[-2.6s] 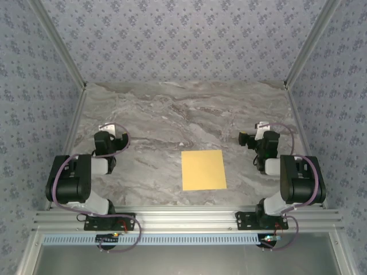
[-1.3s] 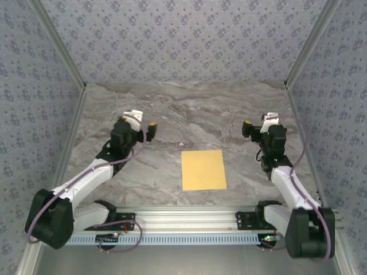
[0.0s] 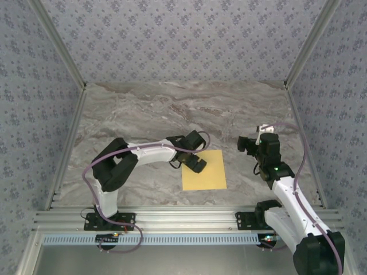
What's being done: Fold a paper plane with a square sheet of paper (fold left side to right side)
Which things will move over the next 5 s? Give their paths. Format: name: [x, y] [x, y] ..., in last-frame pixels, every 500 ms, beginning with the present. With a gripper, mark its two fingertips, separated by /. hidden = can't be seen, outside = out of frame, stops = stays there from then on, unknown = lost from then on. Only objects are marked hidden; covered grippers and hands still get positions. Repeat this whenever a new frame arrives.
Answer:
yellow square paper: [204, 170] [196, 164] [189, 159] [185, 156] [185, 156] [185, 156] [184, 156] [182, 156] [183, 152] [184, 135] [185, 117]
robot's left gripper: [185, 154]/[200, 166] [185, 154]/[199, 165] [170, 143]/[185, 153] [166, 138]/[182, 146] [165, 165]/[181, 162] [167, 169]/[183, 165] [168, 169]/[183, 166] [168, 168]/[184, 164] [151, 146]/[164, 139] [150, 135]/[157, 128] [165, 116]/[169, 113]
robot's right gripper: [242, 138]/[264, 140] [240, 137]/[262, 139] [240, 137]/[261, 139] [219, 138]/[239, 136] [194, 138]/[212, 136] [188, 146]/[207, 143] [182, 153]/[200, 149] [183, 154]/[195, 151] [188, 151]/[192, 151] [201, 123]/[203, 123] [192, 113]/[193, 113]

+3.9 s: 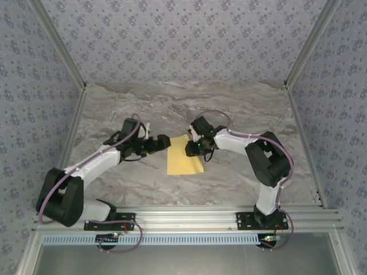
yellow square paper: [182, 155] [184, 138] [185, 121] [185, 112] [188, 120] [183, 144] [183, 150] [186, 151] [187, 151] stops
robot's left gripper: [157, 150]/[170, 144] [148, 138]/[156, 131] [163, 116]/[167, 113] [170, 113]/[172, 112] [170, 118]/[170, 118] [167, 145]/[167, 145] [166, 150]/[166, 150] [178, 145]/[183, 143] [183, 148]/[186, 147] [184, 148]/[185, 147] [178, 148]/[184, 146]
robot's right gripper: [188, 154]/[193, 153] [198, 131]/[200, 131] [196, 113]/[197, 113] [189, 112]/[189, 112] [200, 115]/[206, 116] [201, 136]/[207, 136] [192, 153]/[195, 154] [191, 154]/[194, 154] [194, 139]/[200, 141] [183, 138]/[187, 140] [189, 143]/[189, 143]

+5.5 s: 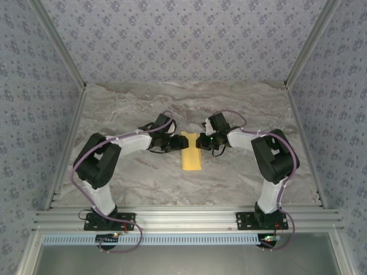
robot's right gripper: [196, 146]/[196, 146] [196, 143]/[199, 144] [206, 137]/[216, 138] [210, 141]/[222, 142] [210, 141]/[222, 142] [210, 141]/[222, 142] [208, 142]/[220, 143] stops

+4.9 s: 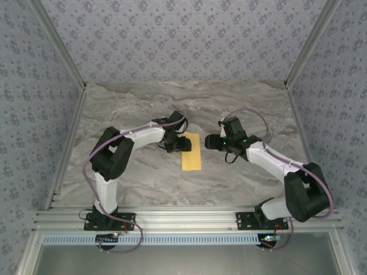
robot's left gripper: [178, 152]/[188, 151] [178, 152]/[188, 151] [178, 152]/[188, 151] [178, 152]/[188, 151] [178, 152]/[188, 151] [178, 152]/[188, 151] [177, 151]/[188, 151] [188, 145]/[193, 144] [183, 151]/[187, 150] [176, 152]/[179, 151] [187, 149]/[189, 149]
robot's right gripper: [207, 143]/[218, 144] [204, 143]/[215, 144] [204, 143]/[215, 144] [203, 148]/[206, 149] [196, 151]/[198, 151] [198, 154]/[199, 155] stops

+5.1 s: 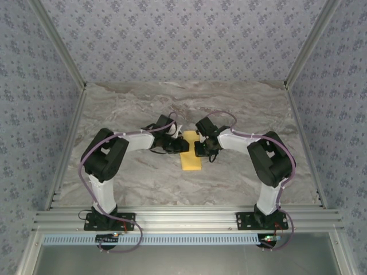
robot's left gripper: [187, 151]/[189, 150] [185, 153]/[187, 152] [186, 153]/[188, 153] [186, 154]/[189, 153] [188, 157]/[191, 157] [190, 168]/[192, 168] [188, 173]/[191, 173] [185, 159]/[188, 159] [187, 163]/[190, 163] [190, 172]/[193, 172] [186, 176]/[189, 176]
robot's right gripper: [198, 155]/[200, 155] [198, 154]/[199, 154] [193, 141]/[194, 141] [190, 143]/[192, 144] stops

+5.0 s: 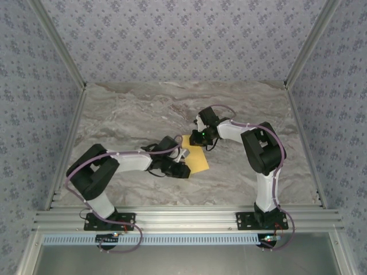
robot's left gripper: [187, 176]/[189, 176] [187, 153]/[190, 153] [188, 160]/[191, 159] [188, 159]/[191, 159] [188, 159]/[191, 159] [188, 156]/[191, 155] [187, 152]/[190, 151] [184, 152]/[187, 151] [176, 139]/[178, 138] [184, 142]/[187, 141] [182, 140]/[184, 139]
robot's right gripper: [190, 145]/[192, 145] [190, 145]/[192, 145] [190, 144]/[191, 145] [193, 134]/[198, 134] [199, 164]/[201, 164] [201, 167]/[203, 166] stops

